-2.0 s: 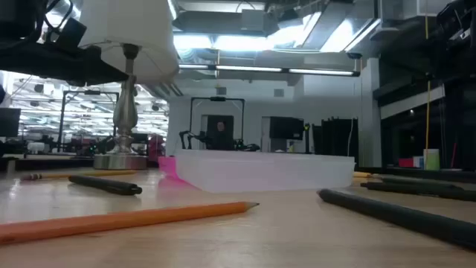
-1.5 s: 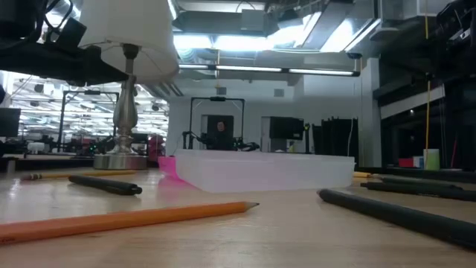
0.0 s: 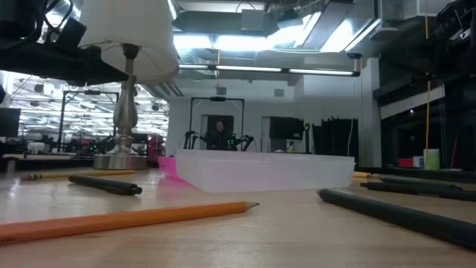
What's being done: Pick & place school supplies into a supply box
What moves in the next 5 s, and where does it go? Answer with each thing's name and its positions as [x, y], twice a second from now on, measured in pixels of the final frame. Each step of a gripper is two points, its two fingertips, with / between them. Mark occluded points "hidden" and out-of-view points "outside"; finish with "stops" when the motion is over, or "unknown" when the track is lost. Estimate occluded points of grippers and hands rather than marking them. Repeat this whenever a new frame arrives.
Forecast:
robot's left gripper: [128, 77]/[128, 77] [128, 77]/[128, 77] [128, 77]/[128, 77] [128, 77]/[128, 77] [128, 77]/[128, 77] [128, 77]/[128, 77] [128, 77]/[128, 77] [131, 56]/[131, 56] [131, 57]/[131, 57] [141, 58]/[141, 58] [162, 63]/[162, 63]
robot's right gripper: [381, 57]/[381, 57] [381, 57]/[381, 57] [381, 57]/[381, 57] [381, 57]/[381, 57] [380, 51]/[380, 51] [383, 35]/[383, 36] [378, 45]/[378, 45] [376, 51]/[376, 51] [377, 48]/[377, 48] [380, 36]/[379, 36] [373, 33]/[373, 34]

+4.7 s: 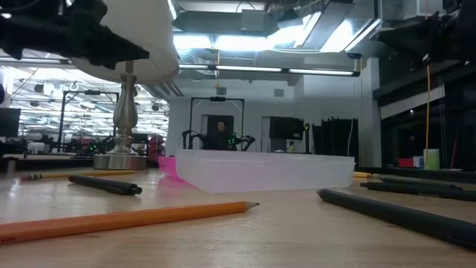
robot's left gripper: [150, 56]/[150, 56] [169, 64]/[169, 64] [174, 60]/[174, 60] stops
robot's right gripper: [379, 35]/[379, 35] [364, 23]/[364, 24] [350, 19]/[350, 20] [340, 34]/[339, 34] [352, 58]/[352, 58] [402, 99]/[402, 99] [400, 99]/[400, 99] [394, 99]/[400, 102] [405, 136]/[414, 138] [395, 158]/[405, 161] [400, 174]/[410, 176]

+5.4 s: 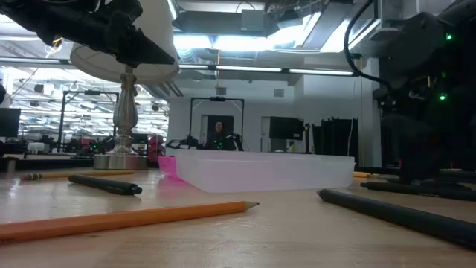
dark green-black pen: [424, 184] [421, 183] [417, 183] [408, 160] [389, 118] [364, 86] [337, 70] [315, 57] [307, 42] [288, 70] [273, 117]
robot's left gripper: [173, 60]/[173, 60] [173, 60]/[173, 60] [173, 60]/[173, 60] [173, 61]/[173, 60] [173, 56]/[173, 56] [168, 44]/[167, 44] [162, 36]/[162, 36] [159, 33]/[159, 33] stops
robot's right gripper: [402, 190]/[412, 190] [405, 189]/[415, 188] [412, 190]/[413, 189] [398, 164]/[399, 164] [372, 107]/[373, 108] [347, 76]/[347, 77] [321, 68]/[321, 70] [300, 37]/[299, 39] [296, 25]/[294, 27] [274, 75]/[273, 76] [261, 117]/[260, 117]

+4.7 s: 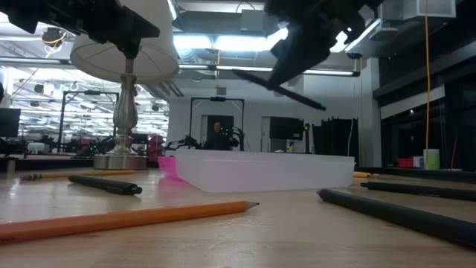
dark green-black pen: [279, 89] [269, 135] [268, 153] [268, 169] [268, 176] stops
robot's right gripper: [267, 89]/[266, 90] [261, 138]/[260, 137] [256, 169]/[254, 168] [253, 168]/[250, 167] [247, 136]/[245, 136] [296, 101]/[293, 102] [353, 116]/[351, 118] [394, 131]/[394, 134] [413, 153]/[412, 154] [416, 178]/[416, 177] [413, 195]/[413, 193]

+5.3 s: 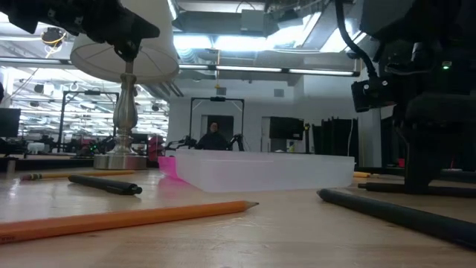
black pen: [422, 190] [420, 184] [422, 158] [417, 121] [388, 93] [359, 64] [347, 54] [338, 48] [320, 50] [295, 59] [272, 80]
robot's right gripper: [408, 204]/[407, 201] [408, 203]/[407, 202] [406, 160]/[405, 159] [406, 110]/[404, 110] [373, 84]/[371, 86] [343, 48]/[341, 50] [332, 49]/[330, 50] [327, 36]/[325, 38] [313, 23]/[312, 25] [295, 25]/[294, 27] [254, 71]/[253, 71]

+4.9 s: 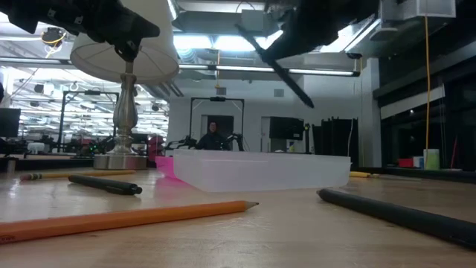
black pen: [275, 65] [262, 129] [260, 150] [259, 178] stops
robot's right gripper: [261, 59]/[260, 60] [254, 139]/[253, 138] [256, 150]/[254, 149] [260, 153]/[257, 151] [274, 123]/[271, 123] [280, 84]/[279, 85] [307, 112]/[308, 112] [317, 120]/[318, 119] [334, 143]/[337, 142] [334, 147]/[340, 146] [336, 151]/[343, 149]

